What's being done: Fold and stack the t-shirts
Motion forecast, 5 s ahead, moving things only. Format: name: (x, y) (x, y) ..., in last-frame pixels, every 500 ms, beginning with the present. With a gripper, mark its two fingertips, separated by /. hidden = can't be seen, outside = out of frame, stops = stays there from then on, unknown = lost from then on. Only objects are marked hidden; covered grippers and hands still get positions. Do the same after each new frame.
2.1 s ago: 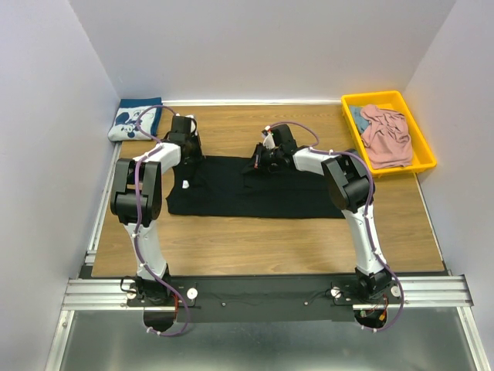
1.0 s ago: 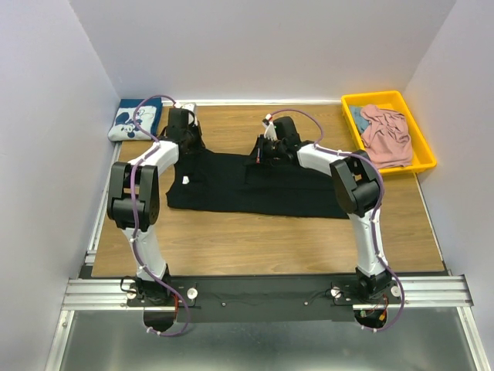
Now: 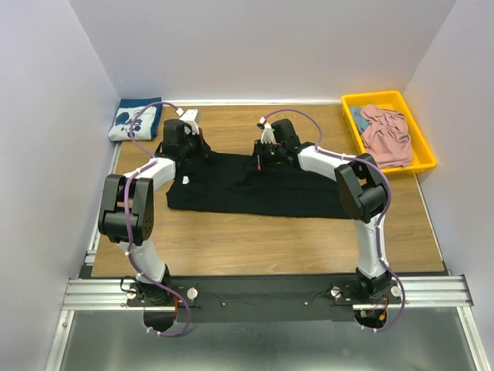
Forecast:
black t-shirt: (260, 185) (260, 185) (260, 185) (260, 185) (260, 185) (260, 185) (260, 185) (260, 185) (263, 184) (269, 182) (271, 181)
robot's left gripper: (210, 147)/(210, 147) (209, 154)/(209, 154) (207, 158)/(207, 158) (204, 163)/(204, 163) (198, 167)/(198, 167) (195, 174)/(195, 174) (181, 179)/(197, 174) (197, 176)/(201, 175) (203, 177)/(203, 177) (199, 168)/(201, 167) (201, 159)/(205, 157)
robot's right gripper: (245, 170)/(245, 170) (244, 175)/(244, 175) (244, 177)/(244, 177) (242, 172)/(242, 172) (235, 183)/(236, 182) (237, 194)/(237, 193) (236, 200)/(238, 197) (234, 163)/(239, 161) (236, 178)/(239, 178) (250, 171)/(255, 171) (278, 191)/(285, 191)

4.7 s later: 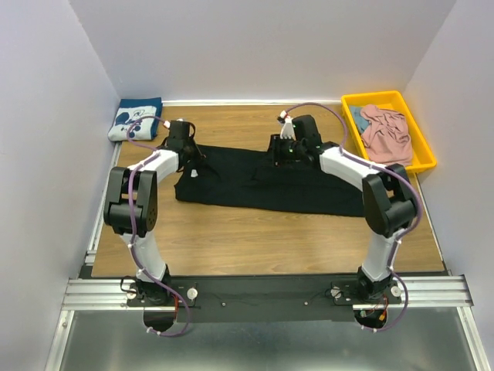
black t-shirt: (272, 182) (270, 180) (265, 189) (263, 196) (273, 186) (283, 176) (281, 176) (272, 175) (266, 174) stops
robot's left gripper: (199, 161)/(203, 159) (206, 151)/(210, 150) (200, 133)/(217, 129) (150, 126)/(177, 115) (152, 162)/(178, 153) (175, 160)/(201, 157) (191, 160)/(215, 158) (191, 159)/(215, 158) (205, 193)/(229, 192) (216, 222)/(239, 223) (220, 226)/(241, 227)
robot's right gripper: (260, 164)/(267, 164) (280, 200)/(288, 199) (250, 215)/(260, 210) (210, 180)/(219, 175) (237, 138)/(248, 137) (267, 127)/(279, 127) (271, 222)/(276, 220) (243, 219)/(248, 217) (259, 209)/(272, 205) (296, 234)/(312, 234) (304, 244)/(315, 244)

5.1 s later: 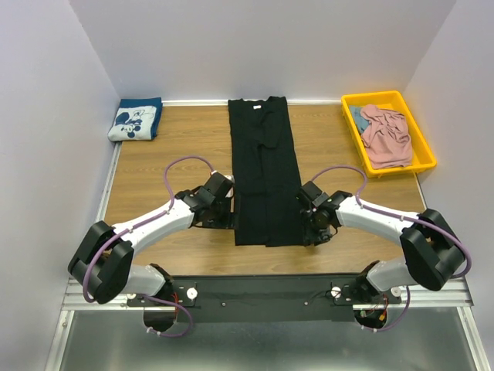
black t-shirt: (266, 174) (266, 174) (266, 174) (266, 174) (266, 174) (266, 174) (265, 176) (262, 181) (259, 166) (257, 156) (257, 154)
robot's left gripper: (221, 227)/(242, 228) (221, 230)/(242, 231) (222, 230)/(243, 231) (223, 233)/(245, 235) (231, 235)/(241, 235) (234, 240)/(243, 241) (242, 244)/(242, 244) (237, 252)/(237, 252) (238, 182)/(238, 182) (228, 158)/(228, 158) (229, 159)/(229, 159)
robot's right gripper: (304, 244)/(314, 244) (305, 244)/(313, 244) (303, 237)/(311, 237) (306, 243)/(308, 243) (307, 243)/(307, 243) (307, 243)/(307, 243) (306, 243)/(306, 243) (304, 245)/(304, 245) (291, 174)/(291, 174) (289, 154)/(289, 154) (289, 157)/(290, 157)

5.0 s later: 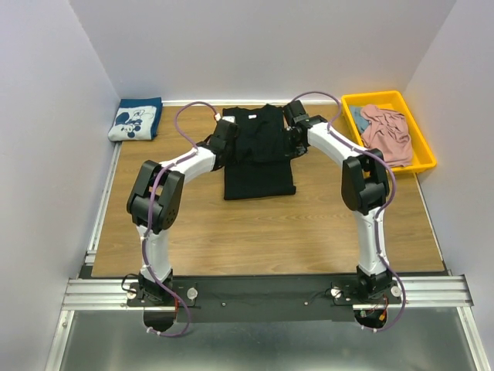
robot's left gripper: (229, 159)/(229, 159) (220, 157)/(233, 156) (234, 191)/(236, 191) (232, 198)/(233, 198) (231, 185)/(233, 185) (230, 199)/(231, 199) (227, 189)/(227, 189) (228, 158)/(228, 158) (221, 156)/(222, 156) (201, 167)/(209, 164) (189, 177)/(206, 174)
robot's right gripper: (289, 157)/(290, 157) (281, 151)/(287, 151) (255, 166)/(258, 166) (251, 140)/(255, 140) (263, 162)/(267, 164) (279, 199)/(281, 202) (282, 179)/(285, 182) (274, 149)/(276, 153) (278, 151)/(281, 156) (281, 198)/(285, 202) (290, 191)/(299, 195)

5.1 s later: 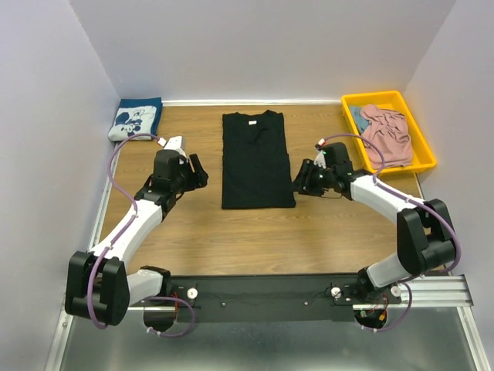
black t-shirt: (256, 161) (256, 161) (256, 161) (256, 161) (256, 161) (256, 161) (256, 161) (255, 162) (262, 192) (264, 198) (263, 181)
robot's left gripper: (190, 178)/(208, 175) (199, 186)/(222, 185) (202, 193)/(224, 192) (206, 195)/(228, 194) (209, 199)/(230, 199) (216, 201)/(231, 202) (220, 204)/(233, 206) (229, 206)/(229, 206) (229, 240)/(229, 240) (232, 213)/(232, 213) (225, 170)/(225, 170)
robot's right gripper: (288, 189)/(299, 192) (287, 200)/(300, 202) (284, 206)/(295, 206) (287, 206)/(295, 206) (291, 206)/(291, 206) (290, 206)/(290, 206) (290, 206)/(290, 206) (290, 206)/(290, 206) (298, 240)/(298, 240) (296, 199)/(296, 199) (291, 157)/(291, 157)

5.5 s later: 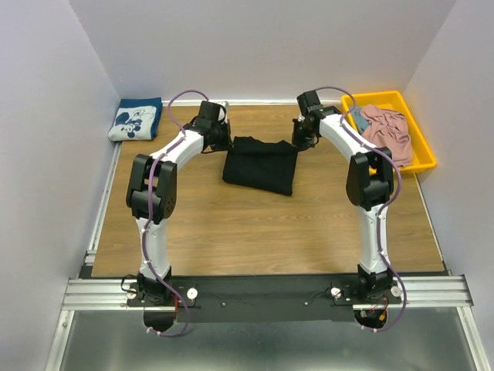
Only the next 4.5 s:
black t-shirt: (262, 165) (264, 162) (266, 159) (267, 158) (269, 158) stops
robot's left gripper: (232, 147)/(232, 147) (242, 136)/(242, 136) (244, 138)/(244, 138) (242, 140)/(245, 140) (234, 129)/(245, 128) (252, 144)/(253, 144) (259, 134)/(261, 134) (257, 131)/(266, 130) (252, 127)/(260, 126) (248, 130)/(256, 127)
robot's right gripper: (293, 151)/(293, 151) (297, 155)/(297, 155) (299, 155)/(299, 155) (302, 151)/(303, 151) (303, 138)/(310, 140) (281, 147)/(285, 148) (291, 137)/(295, 139) (291, 132)/(296, 137) (287, 135)/(289, 141) (295, 134)/(298, 139)

